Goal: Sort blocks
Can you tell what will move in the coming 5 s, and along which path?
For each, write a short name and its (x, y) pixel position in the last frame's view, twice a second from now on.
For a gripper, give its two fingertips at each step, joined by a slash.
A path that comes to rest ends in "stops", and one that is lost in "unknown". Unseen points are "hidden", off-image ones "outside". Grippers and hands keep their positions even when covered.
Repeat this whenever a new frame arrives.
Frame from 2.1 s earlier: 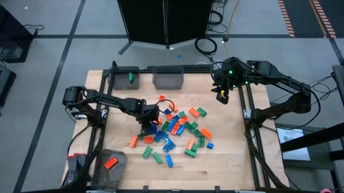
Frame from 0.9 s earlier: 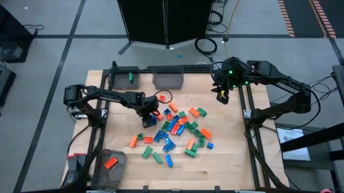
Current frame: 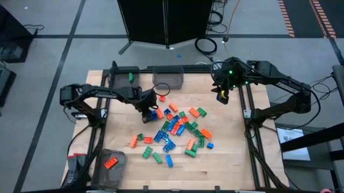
blue brick: (152, 113) (150, 112) hidden hidden hidden hidden hidden hidden hidden hidden (162, 76)
blue brick: (153, 116) (151, 124) stops
robot's left gripper: (149, 112)/(150, 115) (147, 112)/(149, 118) (145, 103)/(149, 110) (144, 105)/(148, 112) (144, 108)/(147, 114) (149, 105)/(151, 108) (157, 73)/(160, 76) (158, 72)/(163, 78) (171, 75)/(176, 81) (174, 101)/(172, 110) (177, 103)/(174, 112)

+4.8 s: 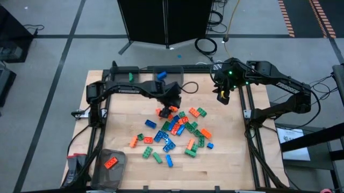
orange brick: (173, 107) (173, 107) (173, 107) (167, 98) hidden (119, 158) hidden hidden hidden hidden (113, 183)
robot's left gripper: (176, 103)/(173, 112) (176, 105)/(173, 113) (175, 107)/(174, 109) (173, 96)/(173, 98) (134, 124)/(135, 126) (120, 154)/(120, 156) (112, 165)/(112, 169) (109, 169)/(109, 173) (107, 172)/(107, 177) (106, 171)/(106, 179) (111, 160)/(115, 169)

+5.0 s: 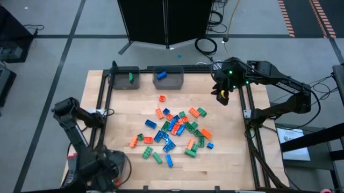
orange brick: (134, 141) hidden hidden hidden hidden hidden (112, 176) stops
robot's left gripper: (111, 160)/(115, 169) (131, 136)/(138, 141) (128, 138)/(136, 142) (129, 140)/(134, 142) (132, 140)/(134, 141) (103, 171)/(105, 172) (105, 167)/(112, 172) (125, 143)/(132, 151) (150, 125)/(151, 134) (150, 130)/(150, 140) (150, 134)/(150, 143)

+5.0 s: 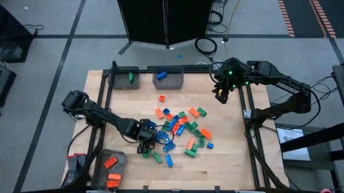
robot's left gripper: (150, 134)/(150, 143) (149, 137)/(148, 145) (149, 138)/(148, 143) (145, 135)/(146, 140) (135, 142)/(136, 147) (115, 161)/(116, 166) (104, 164)/(106, 168) (104, 165)/(107, 171) (109, 161)/(114, 171) (133, 112)/(141, 119) (153, 88)/(162, 92)

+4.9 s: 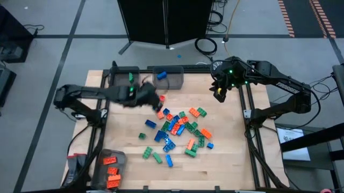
small orange brick: (162, 99) (162, 99) (162, 99) (162, 99) hidden hidden hidden hidden hidden (119, 171) hidden
robot's left gripper: (152, 91)/(160, 97) (154, 91)/(162, 94) (158, 95)/(166, 98) (159, 98)/(165, 101) (162, 100)/(165, 102) (157, 105)/(160, 107) (132, 132)/(134, 136) (117, 155)/(119, 159) (113, 164)/(115, 169) (114, 162)/(117, 171) (131, 132)/(136, 140)

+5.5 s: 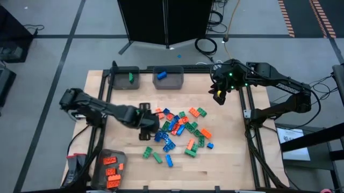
blue brick: hidden hidden hidden hidden hidden hidden hidden (165, 67) (169, 69) (172, 70) (171, 71)
robot's left gripper: (152, 116)/(152, 125) (156, 120)/(152, 127) (153, 123)/(149, 130) (153, 121)/(150, 127) (151, 122)/(151, 124) (160, 101)/(161, 103) (165, 65)/(167, 67) (164, 67)/(169, 71) (170, 69)/(177, 75) (174, 66)/(179, 74) (172, 69)/(176, 77)
robot's right gripper: (209, 92)/(210, 87) (210, 92)/(211, 88) (210, 93)/(212, 88) (210, 93)/(212, 88) (210, 93)/(212, 88) (207, 88)/(209, 84) (206, 87)/(208, 83) (202, 85)/(204, 81) (180, 59)/(183, 55) (181, 52)/(182, 50) (171, 62)/(172, 60)

